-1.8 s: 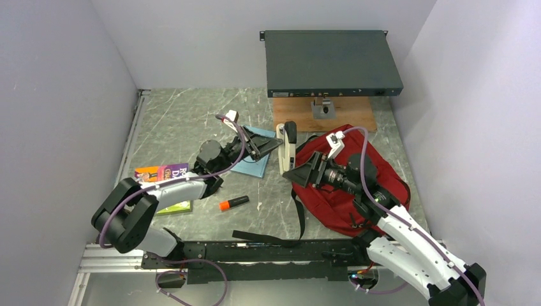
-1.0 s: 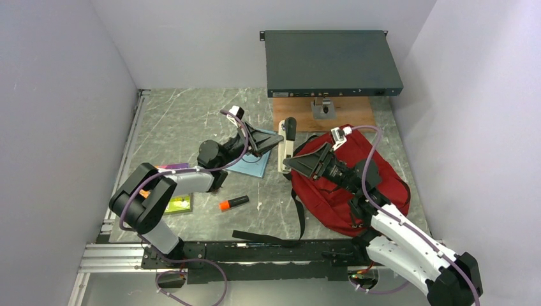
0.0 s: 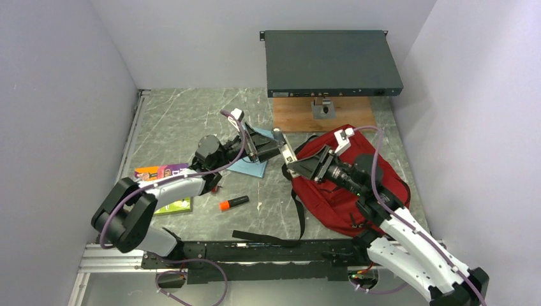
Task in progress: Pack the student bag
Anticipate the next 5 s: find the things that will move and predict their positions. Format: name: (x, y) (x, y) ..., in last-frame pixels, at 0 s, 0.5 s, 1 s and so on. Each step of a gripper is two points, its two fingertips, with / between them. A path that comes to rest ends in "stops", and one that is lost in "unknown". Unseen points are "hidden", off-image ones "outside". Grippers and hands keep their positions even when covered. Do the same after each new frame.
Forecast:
black and cream stapler: (286, 151) (336, 178) hidden (387, 180) (390, 181) (390, 182) hidden (368, 173) (350, 175) (339, 177) (336, 182)
red backpack: (349, 181) (349, 181) (349, 181) (349, 181) (349, 181) (348, 181) (347, 182) (341, 183) (336, 183) (333, 184) (331, 184)
robot's left gripper: (282, 149)/(282, 143) (300, 160)/(311, 162) (321, 164)/(332, 170) (344, 169)/(354, 178) (344, 172)/(352, 179) (337, 168)/(351, 180) (340, 173)/(340, 173) (337, 169)/(337, 169) (338, 168)/(338, 168) (334, 173)/(334, 173) (333, 177)/(333, 177)
robot's right gripper: (289, 164)/(293, 165) (338, 172)/(346, 175) (371, 167)/(380, 173) (386, 174)/(394, 181) (389, 177)/(397, 184) (385, 178)/(392, 184) (378, 178)/(385, 184) (370, 163)/(376, 170) (355, 168)/(357, 174) (334, 170)/(341, 182) (341, 182)/(343, 184)

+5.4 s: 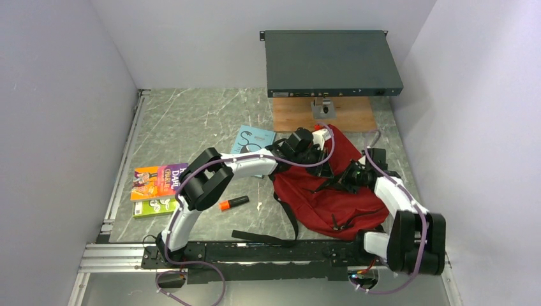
orange and black highlighter: (234, 203) (234, 203) (234, 203) (234, 203) (234, 203) (234, 203) (238, 201) (244, 184) hidden hidden hidden
robot's left gripper: (334, 177)/(334, 177) (335, 174)/(335, 174) (320, 174)/(331, 177) (253, 175)/(268, 185) (209, 178)/(229, 185) (186, 176)/(209, 182) (185, 176)/(209, 181) (183, 176)/(208, 176) (208, 176)/(232, 178) (236, 181)/(258, 186) (241, 184)/(261, 188)
robot's right gripper: (331, 184)/(331, 184) (339, 167)/(341, 169) (341, 169)/(347, 172) (268, 188)/(285, 176) (240, 206)/(250, 186) (233, 212)/(238, 191) (236, 205)/(238, 196) (242, 190)/(245, 186) (290, 186)/(296, 185) (341, 194)/(346, 197) (329, 176)/(335, 177)

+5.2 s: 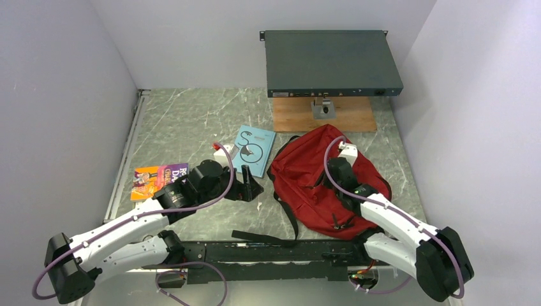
orange and black highlighter: hidden hidden hidden (333, 180) (332, 179) (333, 174) (336, 167) hidden hidden hidden hidden
robot's left gripper: (243, 185)/(262, 188) (243, 188)/(261, 191) (249, 190)/(267, 193) (256, 193)/(273, 196) (260, 195)/(276, 198) (279, 194)/(294, 197) (301, 204)/(308, 204) (304, 206)/(312, 205) (300, 199)/(311, 201) (259, 184)/(274, 186) (199, 168)/(221, 171)
robot's right gripper: (327, 173)/(332, 174) (330, 158)/(333, 160) (323, 159)/(332, 164) (333, 177)/(340, 182) (330, 182)/(334, 184) (330, 177)/(332, 179) (334, 167)/(335, 169) (328, 154)/(329, 156) (331, 159)/(333, 162) (337, 168)/(342, 172) (250, 174)/(267, 165)

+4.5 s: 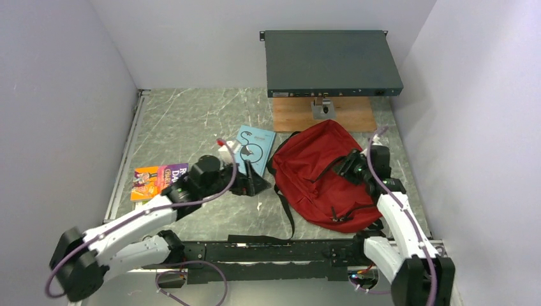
robot's left gripper: (254, 181)/(270, 184) (195, 168)/(217, 171) (162, 176)/(185, 175) (160, 180)/(182, 179) (161, 181)/(184, 179) (189, 170)/(211, 170) (286, 166)/(303, 175) (318, 164)/(334, 175) (323, 161)/(327, 164) (323, 164)/(323, 164) (327, 165)/(327, 165)
robot's right gripper: (333, 168)/(340, 172) (245, 176)/(261, 166) (209, 189)/(220, 175) (205, 193)/(212, 182) (211, 191)/(215, 185) (262, 160)/(269, 156) (346, 168)/(353, 172) (340, 183)/(346, 187) (330, 176)/(336, 179) (328, 172)/(333, 175) (326, 155)/(331, 157)

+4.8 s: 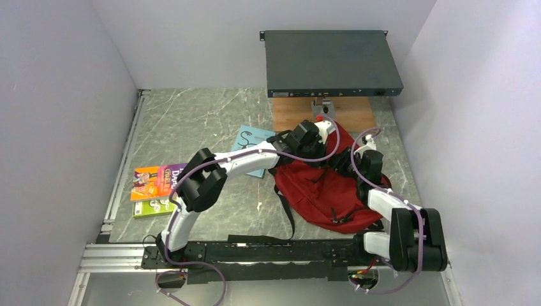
robot's left gripper: (327, 166)/(327, 166) (324, 164)/(328, 166) (311, 161)/(323, 169) (282, 181)/(296, 190) (263, 183)/(278, 192) (260, 188)/(276, 196) (263, 190)/(278, 197) (270, 194)/(284, 200) (282, 198)/(294, 202) (310, 187)/(320, 191) (306, 192)/(321, 198)
robot's right gripper: (327, 158)/(331, 161) (324, 157)/(329, 161) (328, 170)/(340, 176) (307, 169)/(320, 168) (302, 181)/(311, 177) (306, 179)/(312, 175) (309, 177)/(309, 177) (310, 178)/(310, 177) (318, 175)/(318, 175) stops

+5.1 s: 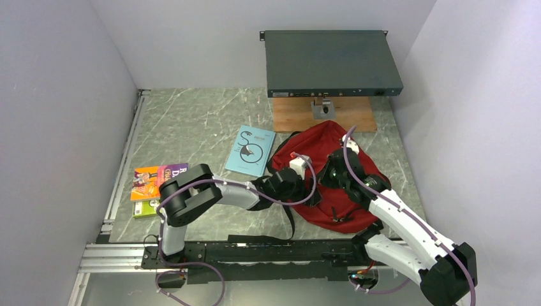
red backpack: (330, 178) (330, 178) (329, 179) (328, 179) (321, 178) (308, 177) (302, 176) stops
light blue book: (250, 151) (250, 151) (250, 151) (250, 151) (249, 151) (243, 149) (238, 147) stops
robot's left gripper: (307, 192)/(322, 198) (314, 193)/(314, 193) (308, 195)/(308, 195) (307, 194)/(307, 194) (297, 183)/(297, 183) (274, 170)/(276, 170) (254, 183)/(264, 185) (259, 203)/(269, 203) (256, 201)/(266, 199) (256, 203)/(266, 200) (266, 196)/(268, 195)
robot's right gripper: (317, 176)/(317, 176) (330, 171)/(330, 171) (363, 152)/(363, 152) (350, 147)/(360, 153) (307, 191)/(323, 195) (278, 202)/(294, 203) (275, 211)/(287, 206) (281, 216)/(288, 213) (273, 212)/(286, 207) (280, 209)/(281, 209) (280, 213)/(281, 213)

